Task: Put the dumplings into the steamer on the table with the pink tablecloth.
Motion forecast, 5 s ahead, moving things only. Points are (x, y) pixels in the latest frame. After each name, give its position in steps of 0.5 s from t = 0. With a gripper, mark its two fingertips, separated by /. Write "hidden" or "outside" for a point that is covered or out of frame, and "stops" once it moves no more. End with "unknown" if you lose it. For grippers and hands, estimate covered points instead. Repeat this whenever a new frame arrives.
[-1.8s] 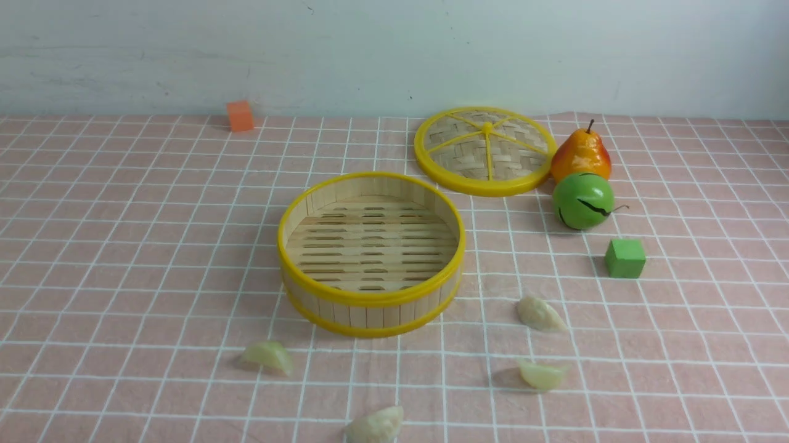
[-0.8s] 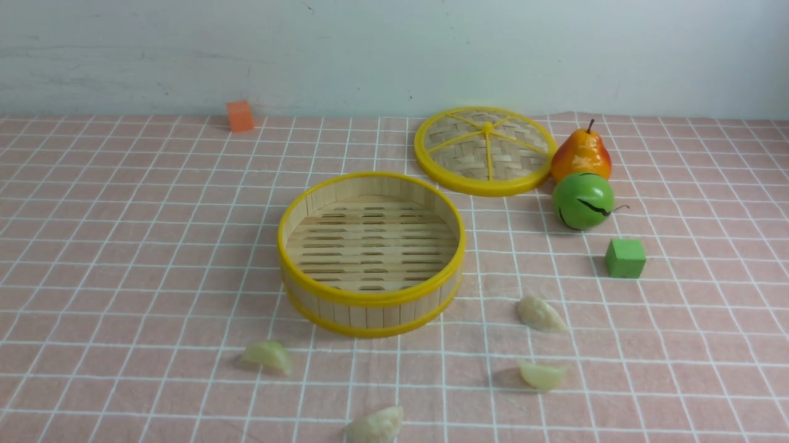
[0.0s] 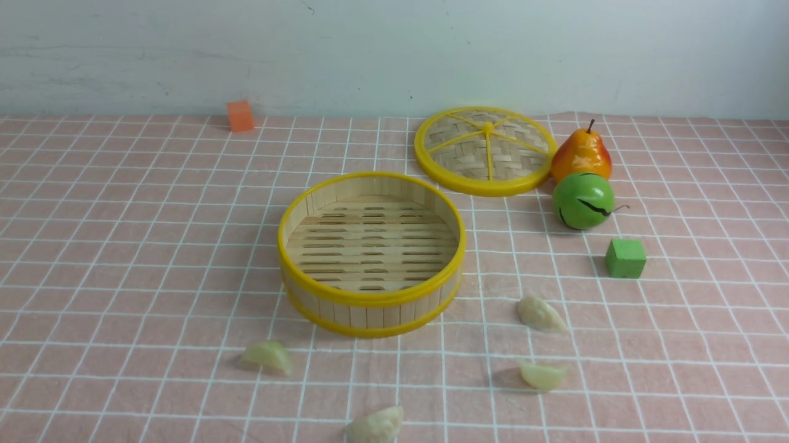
pale green dumpling: (268, 357) (268, 357) (268, 357) (268, 357) (268, 357) hidden hidden (308, 246) (360, 230) (389, 226) hidden
robot's left gripper: outside outside outside outside (112, 347)/(115, 348) (240, 313)/(270, 360) (267, 337)/(287, 373) (263, 336)/(279, 351) (408, 193)/(431, 196) (384, 224)/(405, 224) (337, 135)/(400, 143)
robot's right gripper: outside outside outside outside (692, 392)/(692, 391) (680, 412)/(681, 411) (681, 417)/(682, 415) (680, 419)/(683, 415) outside outside outside

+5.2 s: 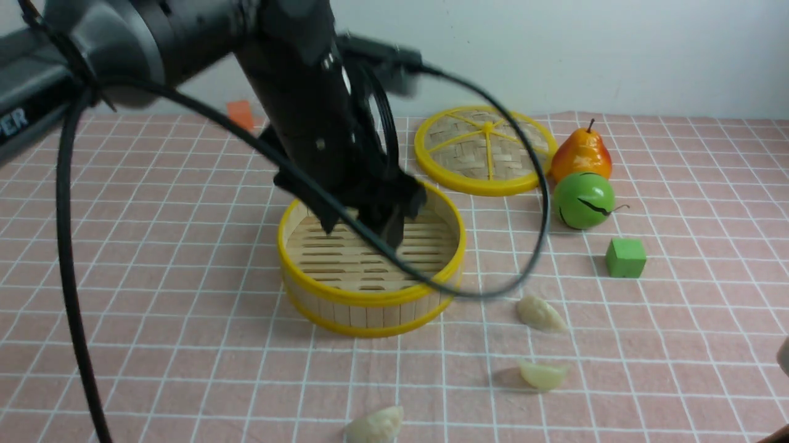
white dumpling: (376, 426) (374, 427) (365, 395) (345, 311) (325, 226) (329, 236) stops
pale green dumpling: (541, 375) (541, 375) (541, 375) (541, 375) (541, 375) (541, 375) (541, 375) hidden hidden (386, 250) (377, 255)
robot's left gripper: (342, 213)/(396, 237) (349, 394)/(389, 437) (370, 404)/(393, 424) (344, 207)/(372, 216) (323, 222)/(347, 225) (308, 208)/(351, 214) (246, 15)/(252, 15) (171, 132)/(171, 132) (56, 340)/(56, 340) (43, 340)/(43, 340) (47, 358)/(47, 358)
robot's right gripper: outside outside outside outside outside outside (645, 355)/(657, 346) (543, 364)/(567, 332) (532, 383)/(542, 362) (427, 244)/(443, 229) (348, 268)/(367, 253)

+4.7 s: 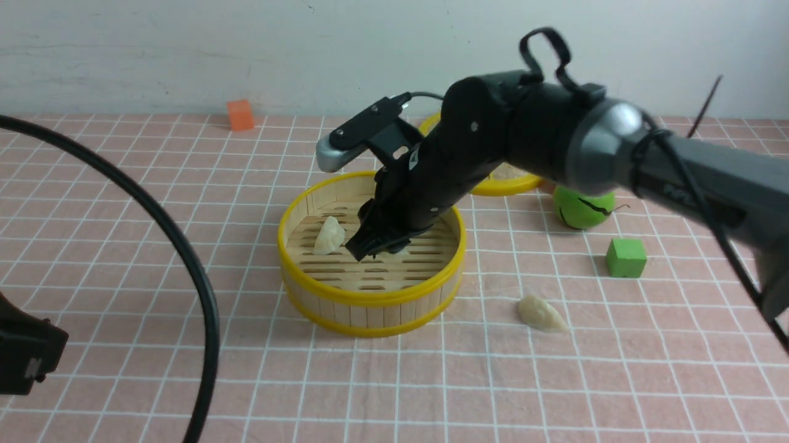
pale green dumpling: (386, 250) (369, 259) (360, 263) stops
white dumpling: (540, 313) (540, 313) (540, 313) (543, 313) (526, 285) (448, 255) (407, 257) stops
robot's left gripper: (47, 349)/(47, 349) (48, 359)/(48, 359) (53, 357)/(53, 357) (55, 350)/(57, 350) (52, 348)/(55, 349) (37, 369)/(41, 370) outside outside outside stops
robot's right gripper: (365, 247)/(381, 233) (346, 275)/(371, 254) (453, 225)/(480, 200) (536, 312)/(562, 291) (530, 326)/(545, 313) (398, 225)/(414, 213) (382, 258)/(412, 237) (463, 123)/(463, 122) (643, 178)/(644, 177) outside outside

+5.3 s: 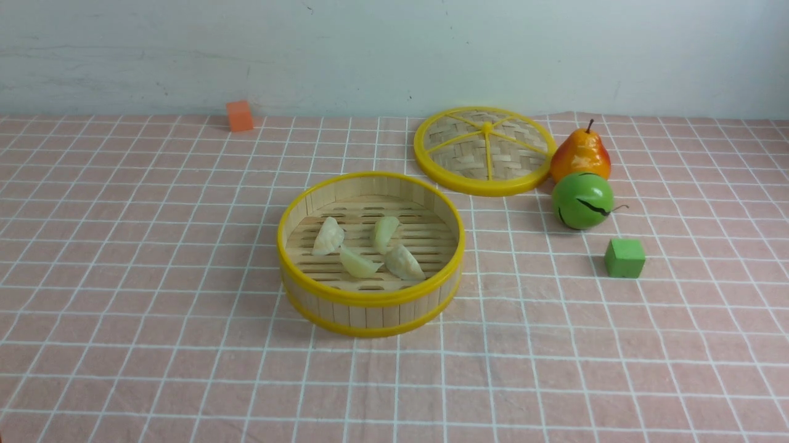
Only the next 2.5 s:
robot's left gripper: outside outside outside (0, 431)/(16, 435) outside outside

